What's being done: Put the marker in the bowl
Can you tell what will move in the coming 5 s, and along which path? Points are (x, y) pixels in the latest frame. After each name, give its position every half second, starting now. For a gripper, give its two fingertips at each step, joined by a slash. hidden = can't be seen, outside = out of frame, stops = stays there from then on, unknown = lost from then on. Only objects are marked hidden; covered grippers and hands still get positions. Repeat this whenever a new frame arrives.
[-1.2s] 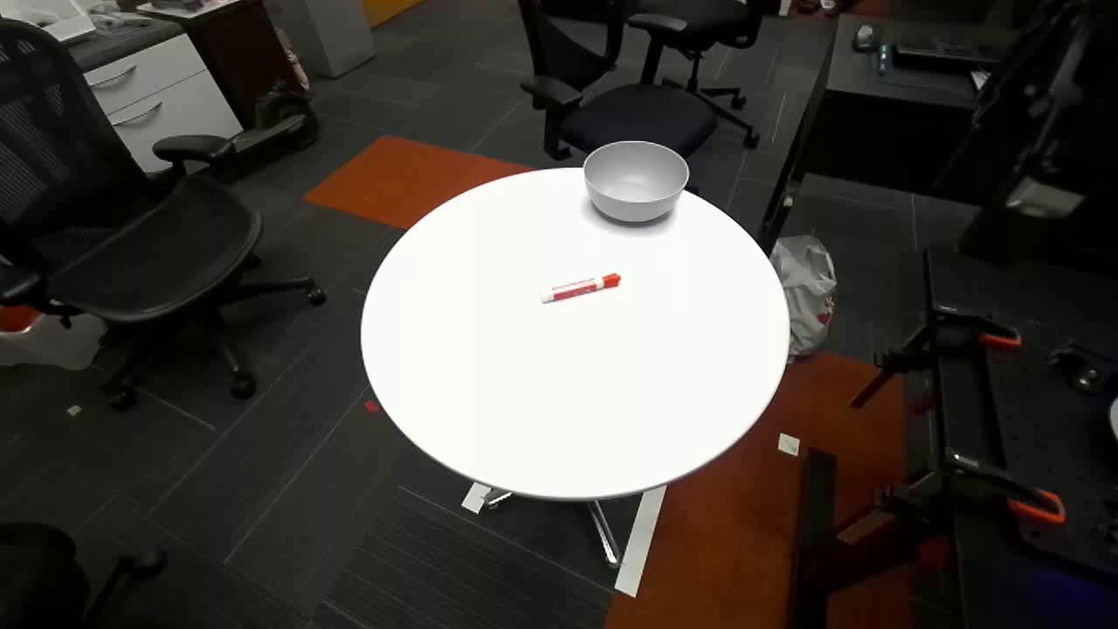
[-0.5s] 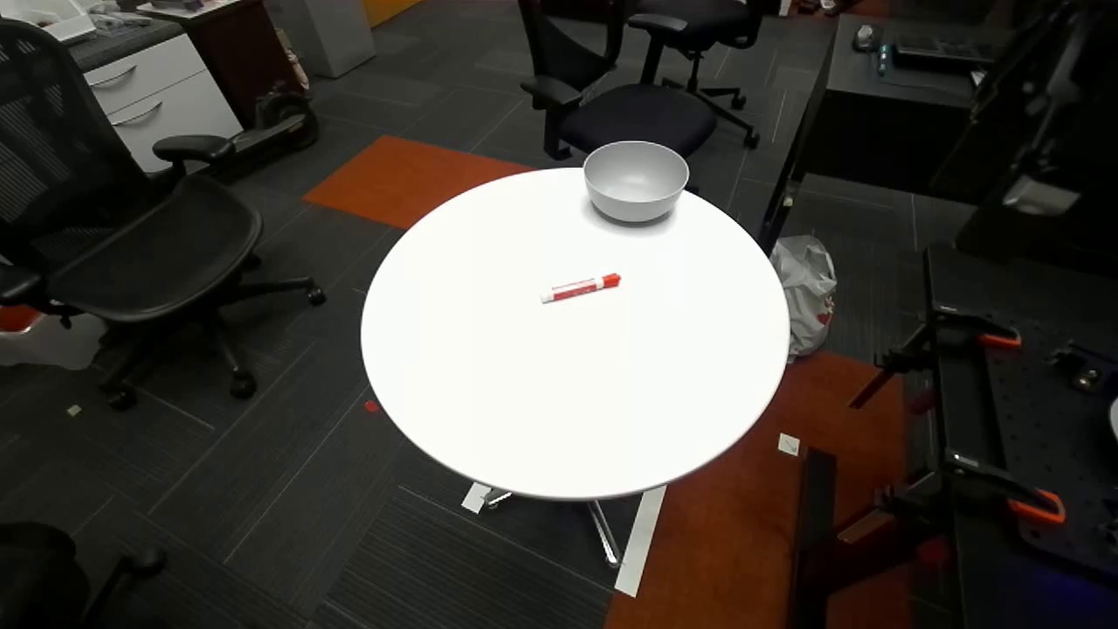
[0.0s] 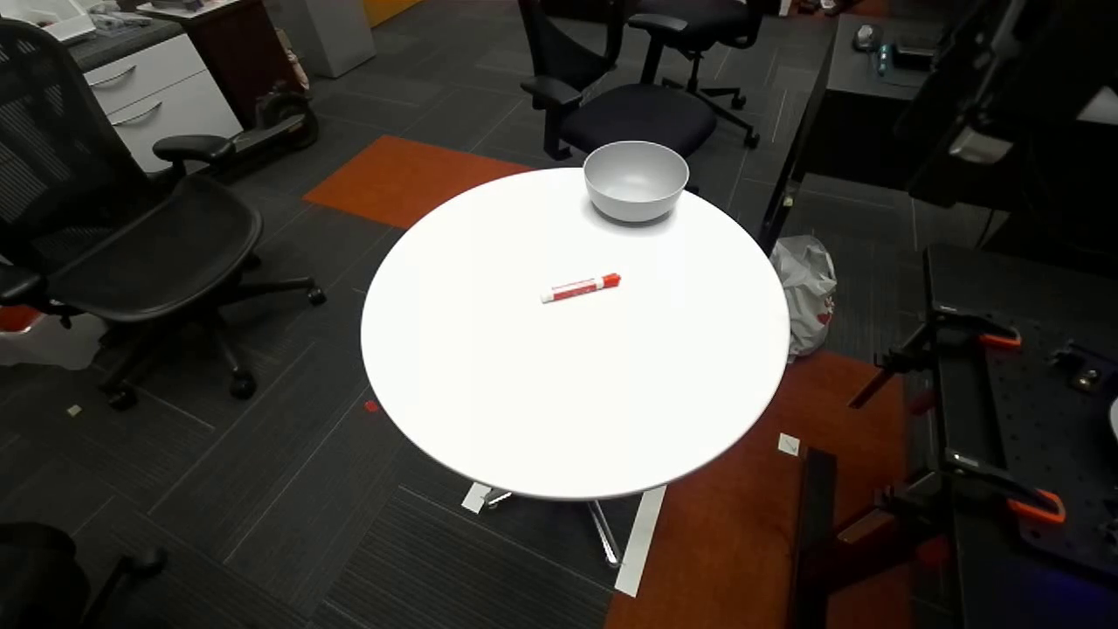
gripper: (906, 136)/(924, 193) (812, 109)/(820, 165) (716, 125)/(720, 180) (672, 158)/(673, 210) (648, 198)/(647, 249) (643, 201)/(641, 252) (632, 208)/(638, 259) (603, 219)/(616, 267) (590, 230)/(604, 274) (580, 241)/(595, 283) (574, 251)/(588, 292)

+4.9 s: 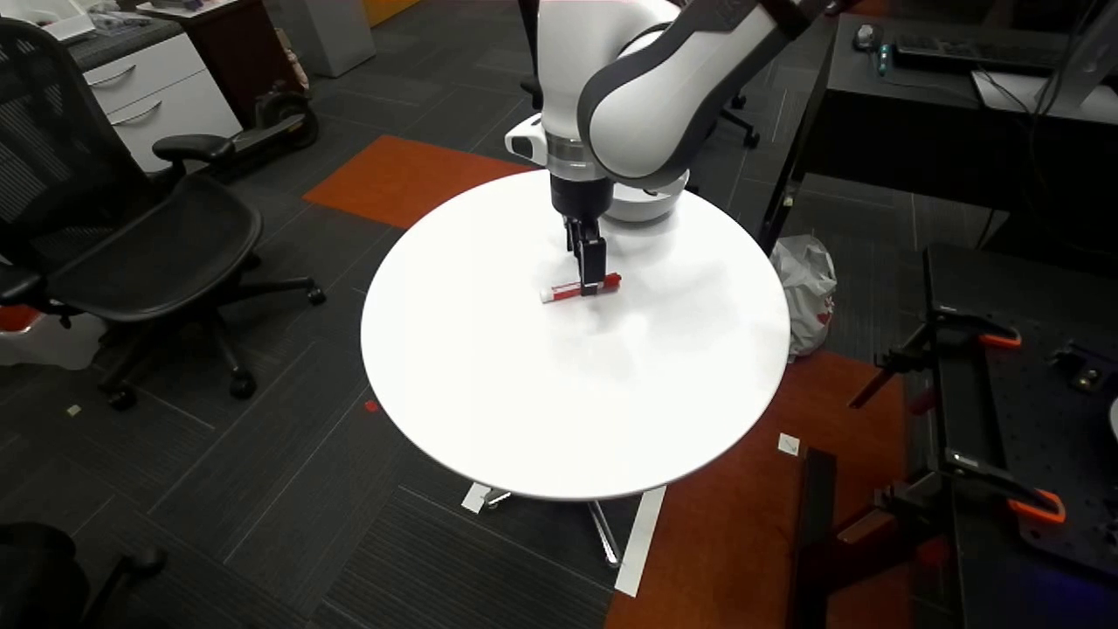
red and white marker: (582, 288) (582, 288) (580, 285) (577, 281) (572, 259) (573, 196) (602, 134) (621, 121) (631, 135) (628, 157) (626, 180)
gripper: (574, 250)/(589, 291) (572, 257)/(586, 296) (574, 271)/(584, 300) (574, 280)/(576, 289) (562, 264)/(564, 272) (567, 199)/(566, 208) (601, 126)/(597, 133) (626, 111)/(619, 117) (632, 132)/(625, 138) (634, 141)/(617, 153) (642, 128)/(607, 152)

